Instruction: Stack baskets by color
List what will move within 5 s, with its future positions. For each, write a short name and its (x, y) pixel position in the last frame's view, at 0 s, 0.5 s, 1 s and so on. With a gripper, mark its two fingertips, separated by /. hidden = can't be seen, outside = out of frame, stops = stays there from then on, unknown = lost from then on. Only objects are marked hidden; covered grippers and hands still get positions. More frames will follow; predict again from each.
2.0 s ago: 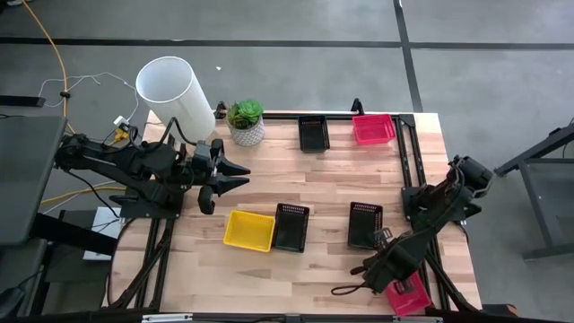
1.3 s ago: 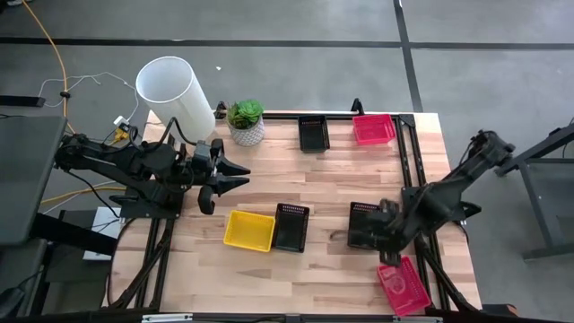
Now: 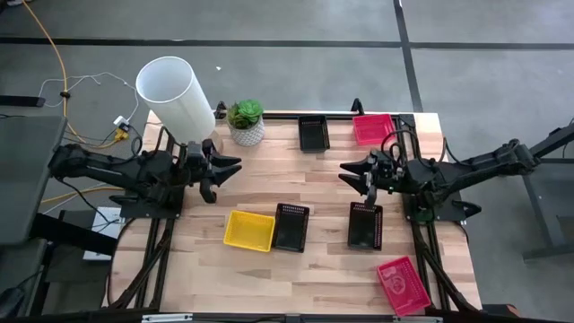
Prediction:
pink basket: (373, 129) (373, 129) (373, 129) (373, 129) (373, 129) (373, 128) (365, 127) (372, 175) (378, 243) (389, 262) (400, 281)
robot's left gripper: (241, 161)/(241, 166) (240, 157)/(240, 163) (240, 156)/(240, 162) (240, 155)/(240, 161) (240, 155)/(240, 161) (240, 154)/(240, 160) (240, 154)/(240, 160) (239, 152)/(240, 157) (239, 151)/(240, 156) (238, 148)/(239, 153) (237, 146)/(238, 151)
robot's right gripper: (339, 175)/(340, 166) (340, 164)/(342, 157) (354, 134)/(362, 132) (357, 136)/(366, 135) (350, 135)/(359, 134) (353, 134)/(354, 134) (351, 123)/(351, 123) (377, 187)/(377, 187) (393, 271)/(393, 271) (422, 309)/(422, 309) (421, 310)/(421, 310)

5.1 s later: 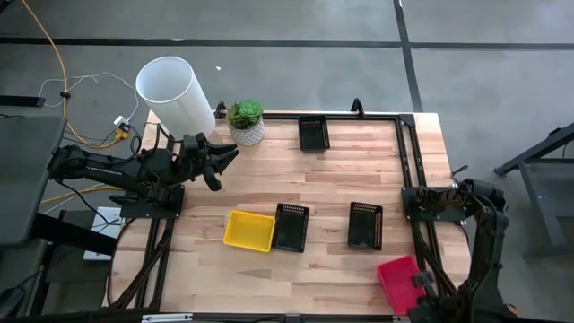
pink basket: (403, 285) (392, 280) (389, 278) (389, 278) (389, 278) (389, 277) (388, 273) stops
pink basket: (404, 285) (394, 281) (390, 280) (389, 279) (389, 279) (389, 277) (388, 274) stops
robot's left gripper: (237, 146)/(238, 151) (237, 146)/(238, 151) (237, 146)/(238, 151) (237, 146)/(238, 151) (237, 146)/(239, 151) (237, 146)/(239, 151) (237, 147)/(239, 151) (239, 151)/(240, 156) (239, 157)/(239, 162) (235, 163)/(234, 169) (235, 162)/(234, 168)
robot's right gripper: (420, 310)/(420, 310) (405, 300)/(405, 300) (403, 299)/(403, 299) (405, 301)/(402, 290) (413, 316)/(409, 306) (406, 308)/(406, 308) (402, 307)/(402, 307) (379, 263)/(379, 263) (334, 206)/(334, 206) (324, 166)/(324, 166) (324, 164)/(324, 164)

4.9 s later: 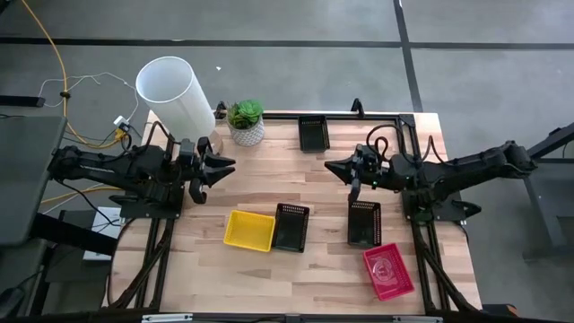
black basket: (364, 223) (364, 223) (364, 223) (364, 223) (364, 223) (347, 223) (319, 221) (295, 221) (291, 226) (293, 227) (296, 228)
robot's right gripper: (324, 164)/(324, 164) (334, 184)/(337, 179) (371, 212)/(381, 208) (379, 218)/(389, 216) (372, 219)/(382, 219) (376, 218)/(377, 218) (357, 188)/(357, 188) (307, 213)/(307, 213) (308, 217)/(308, 217) stops

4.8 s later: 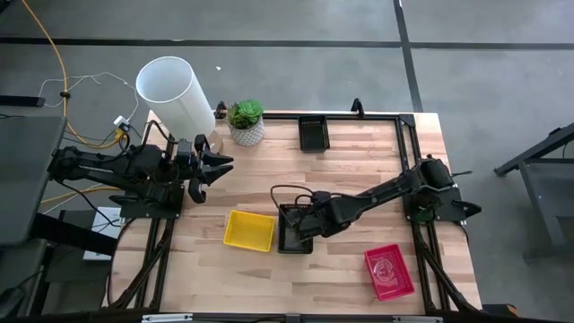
black basket: (313, 133) (313, 133) (313, 133) (313, 133) (313, 133) (313, 133) (313, 133) (313, 133) (312, 134) (316, 119) (315, 137)
robot's right gripper: (310, 219)/(310, 219) (305, 218)/(312, 218) (343, 208)/(356, 201) (348, 202)/(356, 198) (337, 161)/(343, 157) (323, 134)/(334, 133) (320, 142)/(331, 141) (325, 142)/(328, 142) (326, 140)/(326, 140) (327, 128)/(327, 128) (334, 139)/(334, 139)

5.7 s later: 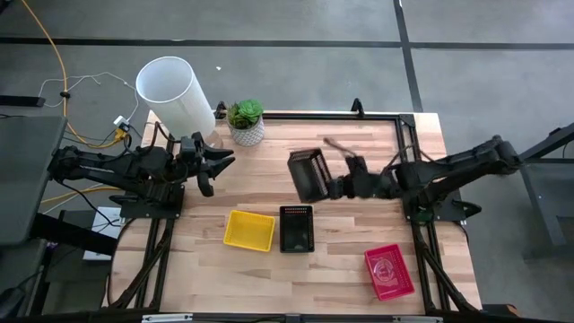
black basket: (311, 175) (302, 206) (295, 226) stops
yellow basket: (249, 231) (249, 231) (249, 231) (249, 231) (249, 231) (249, 231) (249, 231) (248, 230) (239, 227) (232, 220) (230, 217)
robot's left gripper: (233, 152)/(235, 158) (234, 153)/(235, 159) (233, 152)/(235, 158) (233, 152)/(235, 158) (233, 152)/(235, 158) (233, 152)/(235, 158) (236, 164)/(237, 170) (242, 230)/(242, 230) (238, 227)/(238, 227) (221, 211)/(221, 211) (221, 202)/(221, 202)
robot's right gripper: (325, 183)/(325, 183) (318, 225)/(318, 225) (313, 233)/(313, 233) (311, 236)/(311, 236) (309, 236)/(317, 236) (311, 229)/(324, 221) (332, 234)/(333, 233) (336, 217)/(336, 217) (335, 215)/(335, 215) (332, 216)/(332, 216) (331, 220)/(331, 220)

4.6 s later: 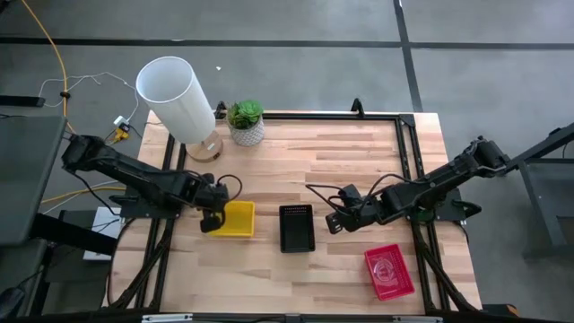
pink basket: (389, 272) (389, 272) (389, 272) (387, 265) (380, 247) (377, 237) stops
pink basket: (389, 273) (389, 273) (389, 273) (387, 266) (380, 248) (377, 238) stops
robot's left gripper: (219, 208)/(219, 208) (224, 203)/(224, 203) (244, 196)/(244, 196) (245, 192)/(245, 192) (245, 193)/(245, 193) (245, 197)/(245, 197) (248, 188)/(248, 188) (239, 171)/(239, 171) (218, 176)/(218, 176) (223, 183)/(223, 183) (226, 186)/(226, 186)
robot's right gripper: (331, 216)/(331, 216) (332, 225)/(332, 225) (379, 269)/(379, 269) (375, 256)/(375, 256) (374, 228)/(374, 228) (370, 213)/(370, 213) (348, 189)/(348, 189) (340, 168)/(340, 168) (339, 169)/(339, 169) (338, 179)/(338, 179) (338, 185)/(338, 185)

